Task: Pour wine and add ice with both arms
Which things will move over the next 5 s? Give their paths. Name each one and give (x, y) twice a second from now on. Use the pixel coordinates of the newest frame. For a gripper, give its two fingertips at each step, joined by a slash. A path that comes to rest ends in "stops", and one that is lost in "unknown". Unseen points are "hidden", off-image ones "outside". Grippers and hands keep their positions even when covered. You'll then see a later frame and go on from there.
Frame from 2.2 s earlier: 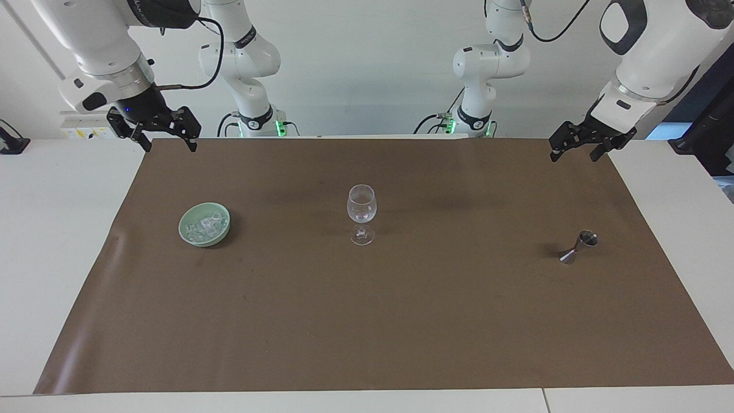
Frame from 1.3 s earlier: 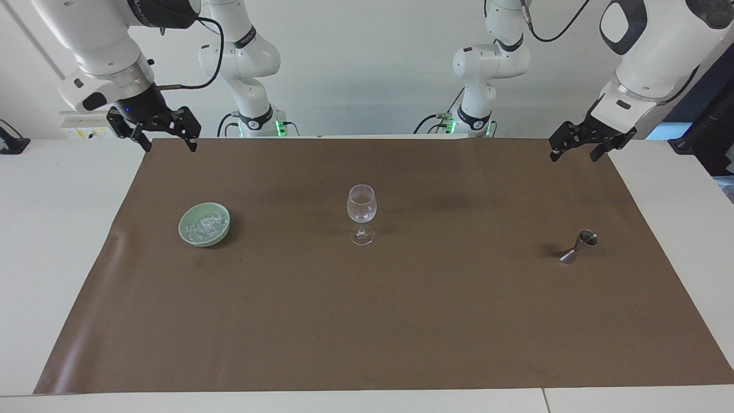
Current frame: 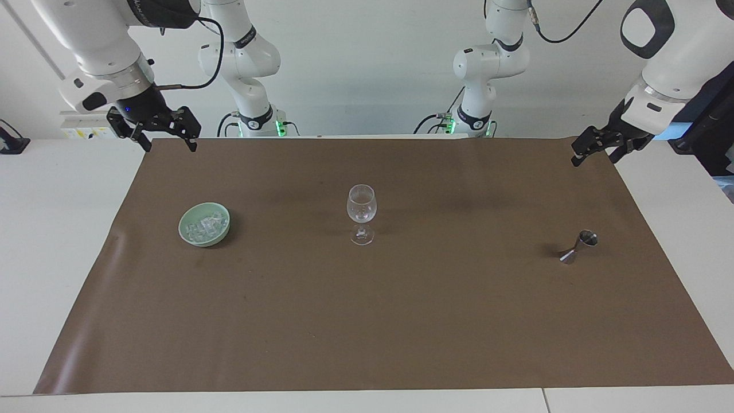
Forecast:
robot's left gripper: (577, 165)/(613, 162) (583, 178)/(619, 175) (584, 221)/(621, 218) (581, 241)/(617, 238) (602, 241)/(620, 225) (624, 251)/(616, 223) (631, 260)/(613, 231) (609, 256)/(589, 228) (604, 256)/(581, 230) (595, 261)/(570, 236) (598, 268)/(570, 244)

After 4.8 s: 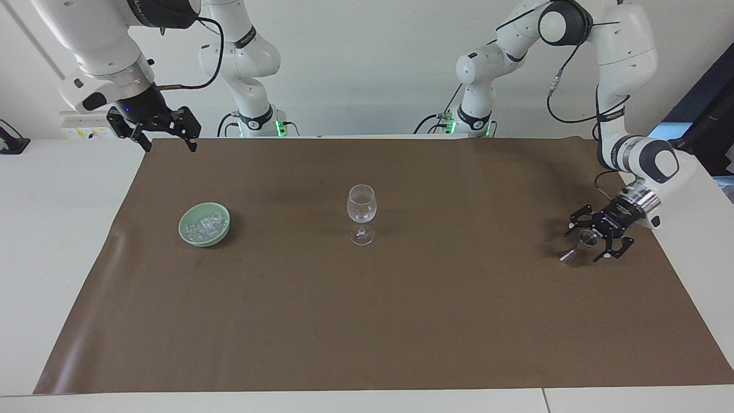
metal jigger: (578, 247) (578, 247) (580, 244) (581, 223) (543, 209) (487, 200) (447, 191) (416, 190) (398, 192) stops
robot's left gripper: (599, 266)/(571, 242) (591, 267)/(568, 247) (582, 259)/(576, 253) (590, 236)/(583, 230) (540, 222)/(535, 215) (485, 217)/(481, 209) (445, 202)/(443, 195) (416, 198)/(414, 191) (394, 203)/(393, 196) stops

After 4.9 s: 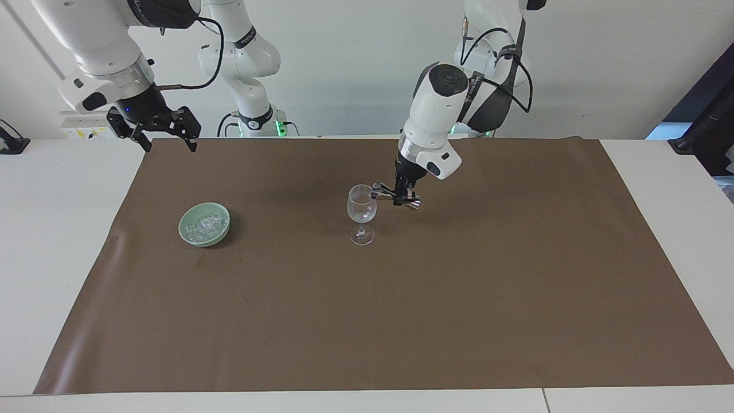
metal jigger: (397, 195) (396, 192) (393, 188) (395, 187) (395, 184) (391, 188) (388, 185) (410, 186) (448, 193) (497, 204) (535, 215)
robot's left gripper: (396, 205)/(395, 199) (396, 200)/(396, 194) (394, 197)/(395, 191) (397, 197)/(397, 191) (397, 192)/(397, 186) (392, 198)/(392, 192) (393, 193)/(393, 188) (397, 186)/(397, 180) (450, 203)/(449, 195) (500, 216)/(499, 209) (536, 228)/(534, 221)
robot's right gripper: (150, 148)/(192, 149) (150, 148)/(192, 149) (150, 148)/(192, 149) (150, 148)/(192, 149) (150, 148)/(192, 149) (150, 148)/(192, 149) (150, 148)/(192, 149) (150, 148)/(192, 149) (150, 148)/(193, 149) (163, 177)/(203, 171) (178, 220)/(213, 210)

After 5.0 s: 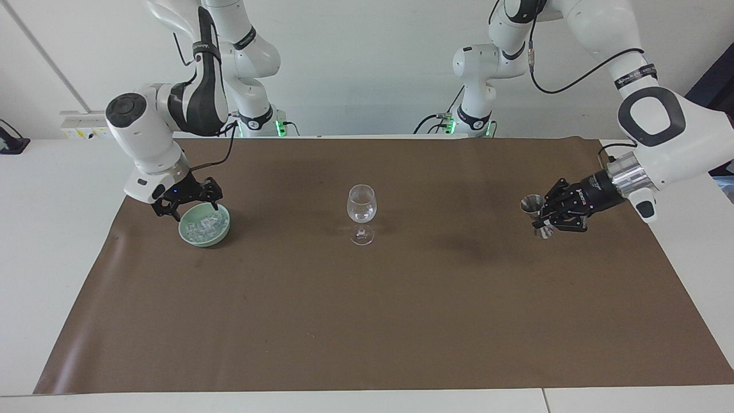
metal jigger: (537, 216) (560, 223) (581, 219) (579, 226) (576, 233) (573, 237) (571, 234) (570, 230) stops
clear ice cube: (208, 223) (208, 223) (208, 223) (208, 223) (208, 223) (208, 223) (208, 223) (207, 223) (205, 221) (201, 214) (231, 195)
robot's left gripper: (537, 228)/(535, 221) (558, 236)/(555, 230) (580, 232)/(576, 226) (579, 241)/(574, 235) (576, 248)/(570, 242) (575, 252)/(569, 246) (572, 247)/(566, 242) (576, 243)/(569, 238) (574, 241)/(567, 236) (592, 244)/(564, 224) (611, 228)/(581, 207)
robot's right gripper: (179, 220)/(214, 210) (188, 227)/(218, 218) (187, 227)/(214, 219) (189, 228)/(215, 220) (192, 227)/(215, 220) (194, 227)/(215, 220) (199, 226)/(210, 223) (201, 226)/(209, 224) (201, 225)/(208, 223) (193, 220)/(200, 217) (216, 197)/(225, 194)

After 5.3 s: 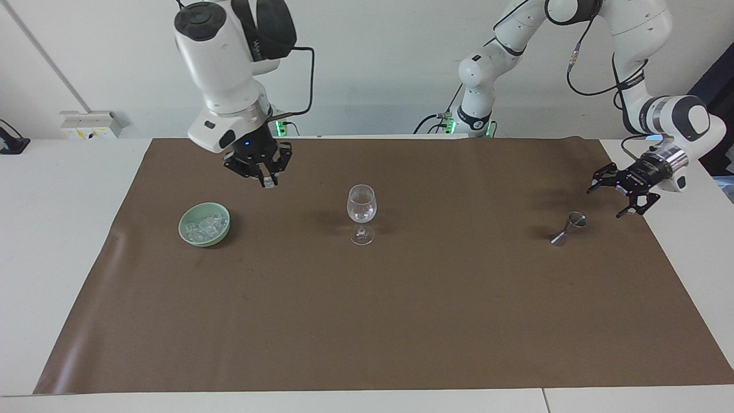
clear ice cube: (268, 181) (350, 181) (365, 187) (365, 187) (362, 193) (362, 211) stops
robot's left gripper: (623, 219)/(595, 197) (638, 220)/(614, 196) (672, 218)/(643, 196) (668, 209)/(650, 186) (643, 178)/(649, 161) (604, 163)/(634, 154) (576, 167)/(612, 161) (554, 177)/(591, 173) stops
robot's right gripper: (264, 185)/(273, 183) (346, 184)/(355, 183) (359, 197)/(367, 196) (361, 190)/(369, 189) (358, 190)/(368, 190) (355, 190)/(368, 189) (307, 189)/(336, 190) (212, 169)/(254, 169) (149, 150)/(193, 151) (132, 136)/(177, 137) (132, 133)/(175, 135)

